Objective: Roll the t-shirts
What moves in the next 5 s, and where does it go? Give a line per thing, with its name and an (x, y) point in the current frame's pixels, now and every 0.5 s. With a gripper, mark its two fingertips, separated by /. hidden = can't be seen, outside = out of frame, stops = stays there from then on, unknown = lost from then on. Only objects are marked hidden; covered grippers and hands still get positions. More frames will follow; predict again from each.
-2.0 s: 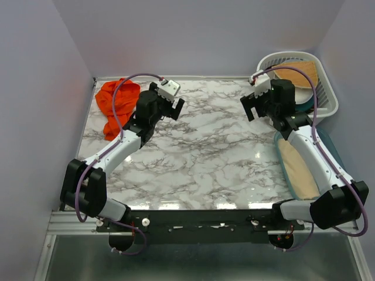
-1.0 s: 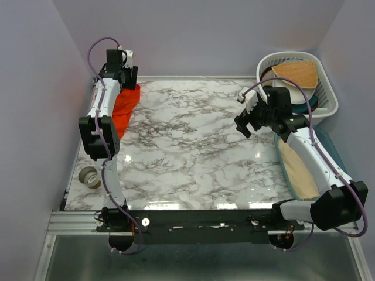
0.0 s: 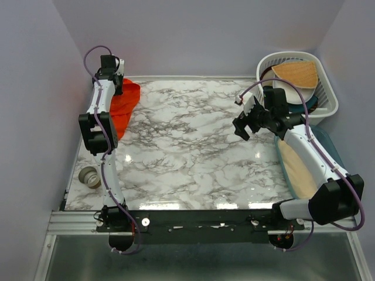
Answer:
orange t-shirt: (117, 106) (117, 106) (117, 106) (117, 106) (118, 106) (132, 112) (175, 151) (183, 159) (183, 159) (186, 155) (197, 140)
robot's left gripper: (113, 93)/(117, 93) (113, 89)/(117, 89) (113, 90)/(115, 90) (110, 90)/(115, 91) (117, 92)/(117, 92) (144, 78)/(144, 78) (177, 127)/(184, 136) (152, 143)/(163, 149) (135, 137)/(148, 138) (133, 125)/(146, 125) (133, 121)/(146, 122)
robot's right gripper: (235, 132)/(246, 117) (234, 134)/(245, 119) (234, 133)/(245, 119) (234, 133)/(245, 119) (233, 132)/(243, 118) (224, 121)/(234, 109) (234, 108)/(248, 94) (215, 157)/(221, 143) (201, 156)/(203, 143) (201, 133)/(201, 133) (221, 106)/(221, 106)

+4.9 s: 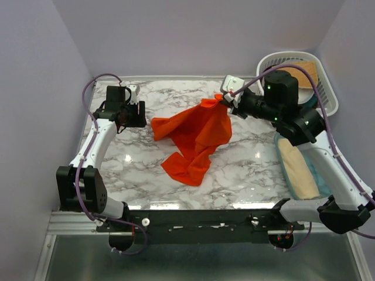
orange t-shirt: (196, 138) (199, 146) (200, 148) (200, 148) (201, 147) (198, 123) (191, 101) (193, 129) (194, 141) stops
robot's left gripper: (132, 122)/(145, 122) (147, 129)/(158, 132) (151, 146)/(160, 146) (156, 154)/(164, 154) (163, 152)/(163, 152) (142, 91)/(142, 91) (126, 61)/(126, 61) (138, 128)/(138, 128) (138, 141)/(138, 141) stops
robot's right gripper: (221, 100)/(221, 100) (227, 122)/(227, 122) (230, 121)/(230, 121) (229, 121)/(229, 121) (230, 122)/(230, 122) (255, 78)/(255, 78) (263, 58)/(263, 58) (228, 147)/(231, 141) (233, 175)/(232, 167) (221, 173)/(221, 168) (222, 166)/(223, 162)

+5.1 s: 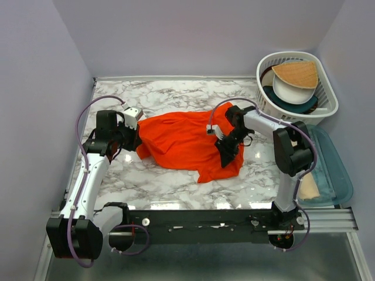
orange t-shirt: (194, 141) (194, 141) (194, 141) (193, 140) (183, 122) (198, 101) (219, 125) (217, 171) (205, 184) (196, 169) (195, 136)
robot's left gripper: (141, 141)/(141, 141) (142, 141)/(142, 141) (141, 141)/(141, 141) (141, 141)/(141, 141) (125, 103)/(125, 103) (108, 61)/(108, 61) (91, 81)/(91, 81) (83, 102)/(83, 102) (136, 116)/(136, 116) (139, 115)/(139, 115) (136, 99)/(136, 99)
robot's right gripper: (222, 167)/(223, 164) (220, 168)/(221, 166) (218, 168)/(220, 166) (219, 156)/(219, 156) (234, 120)/(234, 120) (294, 52)/(294, 52) (371, 63)/(371, 63) outside (257, 98)/(257, 98) (230, 98)/(230, 98) (232, 74)/(232, 74)

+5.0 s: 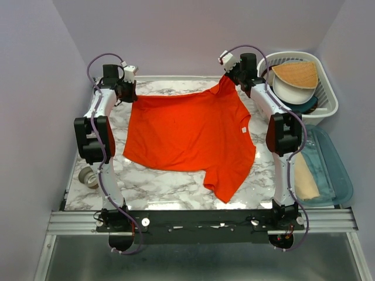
orange t-shirt: (195, 133) (195, 137) (195, 142) (196, 145) (196, 147) (196, 148) (196, 148) (196, 148) (196, 148) (196, 146) (197, 142)
robot's left gripper: (136, 99)/(136, 99) (134, 101)/(134, 101) (130, 106)/(130, 106) (130, 117)/(130, 117) (129, 128)/(129, 128) (123, 128)/(125, 130) (136, 119)/(137, 119) (135, 119)/(135, 119) (134, 119)/(134, 119) (137, 112)/(137, 112) (132, 114)/(132, 114)
robot's right gripper: (232, 74)/(232, 74) (235, 85)/(235, 85) (240, 100)/(240, 100) (242, 120)/(242, 120) (242, 133)/(242, 133) (241, 142)/(246, 136) (236, 120)/(238, 117) (244, 114)/(246, 112) (244, 114)/(246, 112) (243, 119)/(244, 118) (245, 112)/(245, 111)

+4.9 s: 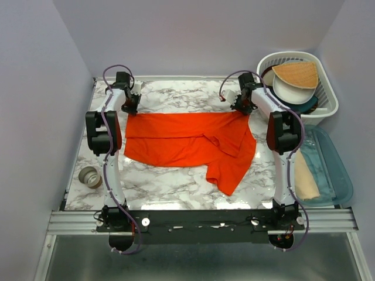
robot's left gripper: (134, 115)/(134, 115) (124, 105)/(124, 105) (159, 106)/(161, 107) (157, 127)/(160, 126) (151, 125)/(154, 125) (150, 125)/(153, 124) (150, 125)/(153, 125) (150, 126)/(153, 125) (143, 115)/(145, 115) (138, 120)/(139, 120) (133, 116)/(133, 116)
robot's right gripper: (245, 114)/(245, 114) (243, 106)/(243, 105) (229, 110)/(231, 103) (210, 141)/(210, 135) (213, 141)/(214, 136) (214, 138)/(214, 136) (212, 136)/(212, 136) (205, 144)/(206, 140) (219, 119)/(220, 117) (238, 105)/(238, 104) (242, 106)/(242, 106)

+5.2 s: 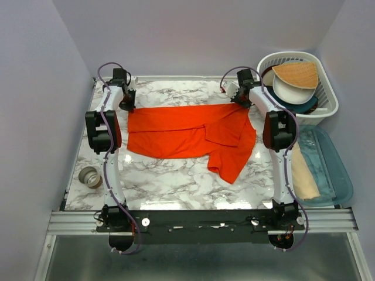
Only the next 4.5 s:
robot's left gripper: (131, 111)/(132, 111) (132, 105)/(136, 106) (133, 135)/(138, 137) (133, 137)/(138, 138) (134, 139)/(136, 139) (132, 138)/(132, 138) (132, 157)/(132, 157) (130, 153)/(130, 153) (130, 152)/(130, 152) (131, 156)/(131, 156)
robot's right gripper: (246, 107)/(246, 107) (246, 111)/(249, 107) (237, 118)/(242, 112) (236, 123)/(241, 117) (236, 124)/(241, 118) (238, 134)/(241, 128) (240, 150)/(241, 143) (241, 184)/(237, 175) (236, 186)/(231, 179) (233, 183)/(233, 183)

